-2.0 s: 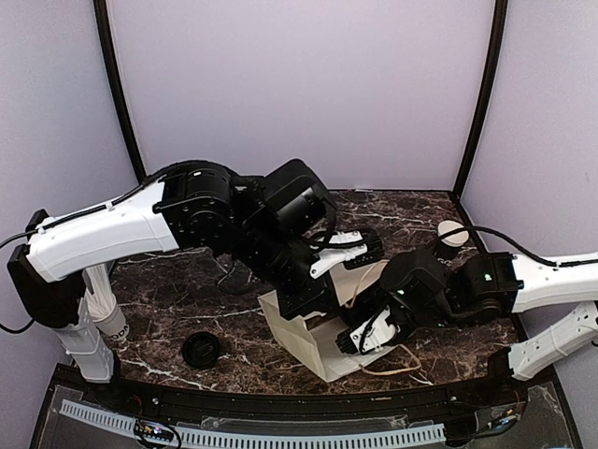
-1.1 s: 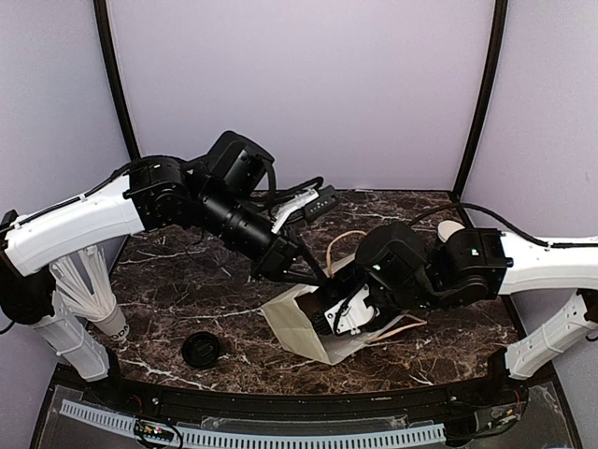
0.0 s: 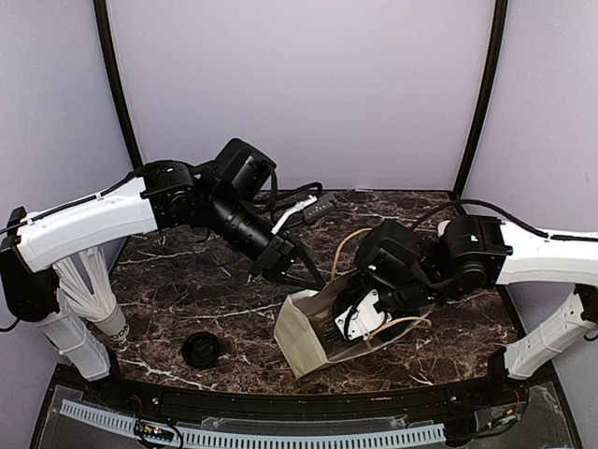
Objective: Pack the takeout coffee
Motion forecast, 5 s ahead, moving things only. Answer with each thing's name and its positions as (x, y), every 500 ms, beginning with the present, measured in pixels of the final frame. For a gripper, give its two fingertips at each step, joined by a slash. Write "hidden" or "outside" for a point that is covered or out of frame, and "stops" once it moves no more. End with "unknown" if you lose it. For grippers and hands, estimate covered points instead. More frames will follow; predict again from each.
cream paper bag with handles: (349, 322) (348, 318) (344, 314) (338, 304) (333, 296) (332, 298) (331, 298) (336, 303) (342, 308) stops
robot's left gripper: (322, 285)/(322, 285) (324, 280)/(324, 281) (323, 278)/(323, 278) (277, 215)/(288, 224) (290, 276)/(302, 278) (315, 293)/(325, 297) (315, 293)/(325, 297) (316, 296)/(325, 301) (314, 299)/(323, 303) (306, 280)/(317, 286) (273, 224)/(289, 231)
robot's right gripper: (369, 324)/(351, 291) (372, 319)/(355, 287) (367, 320)/(351, 289) (360, 315)/(347, 284) (353, 316)/(343, 285) (344, 320)/(337, 289) (347, 320)/(337, 289) (351, 321)/(341, 291) (353, 314)/(342, 283) (347, 294)/(331, 249) (347, 269)/(332, 218)

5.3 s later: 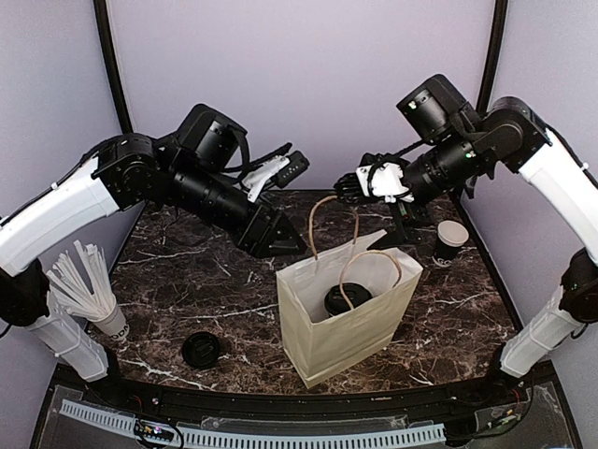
cream paper bag with handles: (346, 307) (346, 307) (342, 294) (333, 282) (332, 283) (344, 302) (348, 301) (347, 301) (344, 302) (338, 301) (334, 291)
black coffee cup with lid: (347, 311) (347, 311) (344, 301) (342, 289) (346, 286) (357, 297) (359, 296) (359, 295) (354, 289) (346, 285) (340, 276)
brown cardboard cup carrier: hidden hidden hidden hidden (314, 297) (325, 303) (327, 304) (328, 303) (328, 299) (323, 293) (320, 282)
robot's left gripper: (288, 235)/(303, 248) (301, 254)/(312, 262) (308, 244)/(309, 245) (297, 223)/(298, 224) (302, 246)/(302, 248) (313, 263)/(314, 264) (320, 262)/(320, 263) (321, 263)/(322, 264) (324, 266)/(325, 268) (324, 263)/(325, 265) (319, 254)/(319, 255)
robot's right gripper: (369, 250)/(351, 194) (413, 224)/(407, 170) (422, 206)/(426, 159) (418, 202)/(427, 163) (420, 208)/(429, 169) (423, 197)/(425, 153) (418, 257)/(404, 221) (382, 303)/(364, 275) (380, 319)/(353, 280) (380, 319)/(352, 281) (376, 305)/(352, 268)

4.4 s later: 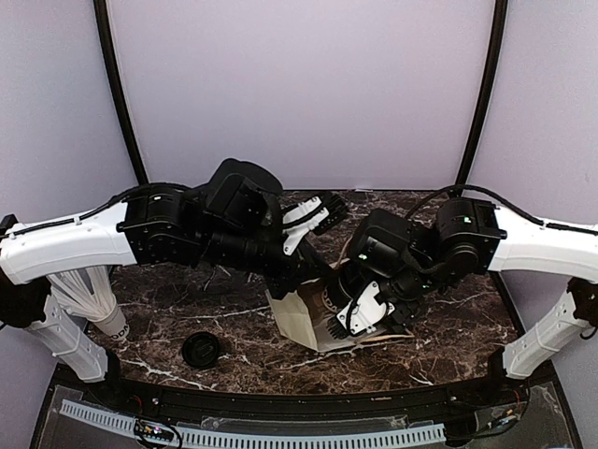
cream paper bag with handles: (338, 303) (335, 293) (332, 283) (321, 272) (312, 269) (308, 270) (307, 271) (305, 274) (302, 276) (291, 281) (302, 285)
black coffee cup with lid: (348, 287) (341, 278) (334, 268) (324, 261) (319, 261) hidden hidden hidden (308, 270) (301, 276) (312, 278)
brown cardboard cup carrier: (324, 295) (320, 284) (316, 274) (308, 265) (304, 265) hidden hidden hidden (290, 275) (282, 280) (288, 283)
robot's left gripper: (326, 268)/(327, 269) (319, 254)/(320, 255) (318, 252)/(319, 253) (313, 250)/(314, 250) (313, 251)/(313, 251) (313, 254)/(313, 254) (310, 251)/(311, 252) (304, 254)/(305, 254) (298, 258)/(299, 258) (284, 266)/(284, 266) (282, 263)/(283, 264)
robot's right gripper: (380, 318)/(352, 280) (378, 308)/(353, 271) (366, 300)/(346, 261) (361, 293)/(346, 252) (346, 280)/(337, 243) (336, 265)/(333, 247) (337, 270)/(332, 248) (335, 269)/(327, 247) (336, 281)/(323, 260) (327, 287)/(310, 261) (341, 294)/(324, 262)

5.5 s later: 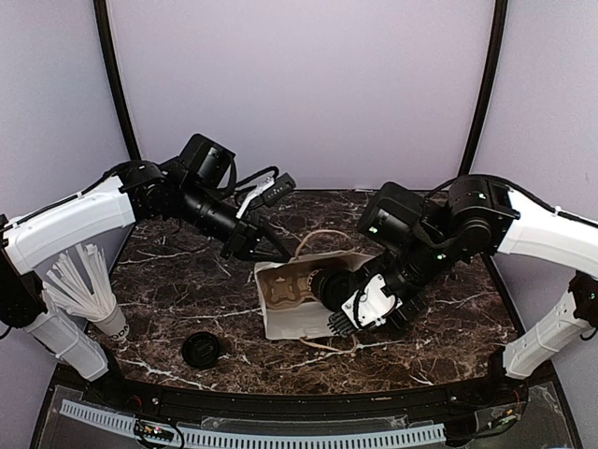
cream paper bag with handles: (320, 294) (318, 291) (315, 289) (312, 286) (303, 285) (293, 283) (294, 283) (303, 284) (307, 283) (300, 281) (293, 276)
black coffee cup with lid: (333, 287) (329, 283) (325, 279) (322, 275) hidden hidden hidden hidden hidden hidden hidden
robot's left gripper: (288, 258)/(288, 258) (294, 260)/(294, 260) (297, 261)/(297, 262) (301, 262)/(301, 263) (302, 269)/(302, 269) (300, 269)/(300, 269) (299, 268)/(299, 268) (300, 266)/(300, 267) (301, 265)/(301, 265) (299, 265)/(299, 265) (294, 267)/(294, 267)
robot's right gripper: (373, 332)/(351, 301) (368, 320)/(345, 287) (343, 305)/(328, 284) (344, 301)/(324, 279) (343, 293)/(321, 274) (331, 288)/(310, 272) (321, 278)/(315, 273) (328, 277)/(328, 276) (340, 289)/(326, 276) (336, 283)/(317, 265) (314, 268)/(311, 266)

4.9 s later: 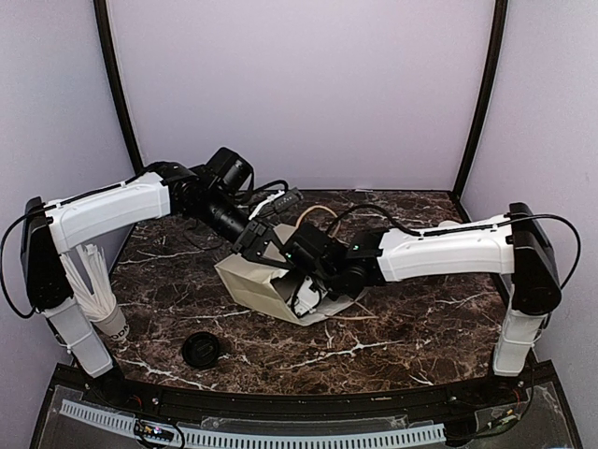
cream paper bag with handles: (292, 274) (300, 285) (302, 278) (308, 275) (312, 271) (315, 267) (316, 273) (318, 281) (322, 273) (323, 267) (326, 265)
black coffee cup with lid: hidden hidden (310, 271) (315, 266) (316, 264) (318, 261) (319, 265) (322, 276) (322, 271) hidden hidden
brown cardboard cup carrier: hidden hidden (293, 275) (295, 271) (297, 268) (298, 266) (300, 271) (304, 280) (306, 279) (309, 280) (312, 280)
robot's left gripper: (293, 267)/(293, 267) (299, 268)/(299, 268) (302, 263)/(302, 264) (303, 261)/(303, 261) (303, 253)/(303, 253) (303, 247)/(304, 249) (260, 212)/(264, 228) (359, 291)/(363, 305) (339, 264)/(350, 295) (333, 251)/(343, 292) (344, 253)/(353, 297)
robot's right gripper: (319, 272)/(312, 267) (317, 270)/(317, 270) (344, 277)/(344, 277) (377, 251)/(371, 227) (383, 266)/(388, 244) (369, 248)/(369, 247) (367, 242)/(367, 242) (370, 247)/(370, 247) (373, 250)/(373, 250) (372, 253)/(372, 253) (373, 255)/(374, 255)

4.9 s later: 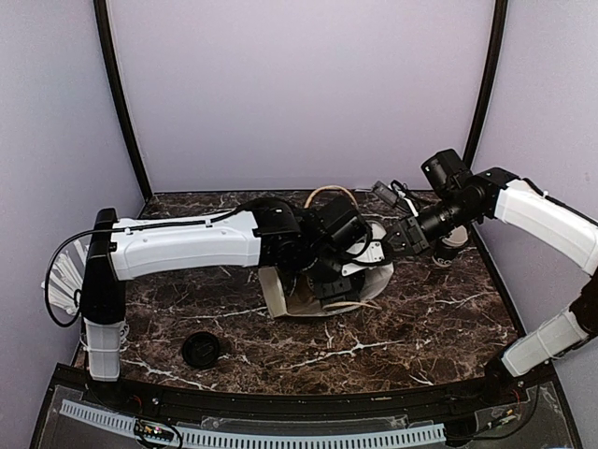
cream paper bag with handles: (325, 265) (327, 264) (328, 262) (332, 253) (332, 258) (332, 264) (335, 267) (338, 270) (341, 270) (343, 266) (340, 248)
brown cardboard cup carrier: (312, 281) (314, 280) (315, 275) (321, 269) (317, 270) (316, 271) hidden hidden hidden hidden hidden
robot's left gripper: (339, 254)/(349, 298) (347, 250)/(355, 289) (345, 248)/(351, 280) (344, 224)/(354, 253) (349, 198)/(362, 226) (364, 239)/(369, 270) (343, 256)/(343, 301) (355, 243)/(358, 286) (360, 237)/(366, 279) (358, 236)/(363, 266) (356, 221)/(365, 252)
robot's right gripper: (373, 255)/(373, 255) (376, 252)/(376, 252) (377, 248)/(377, 248) (378, 244)/(378, 244) (380, 242)/(380, 242) (381, 244)/(381, 244) (383, 248)/(383, 248) (387, 250)/(387, 250) (387, 248)/(387, 248) (385, 237)/(385, 237) (385, 234)/(385, 234)

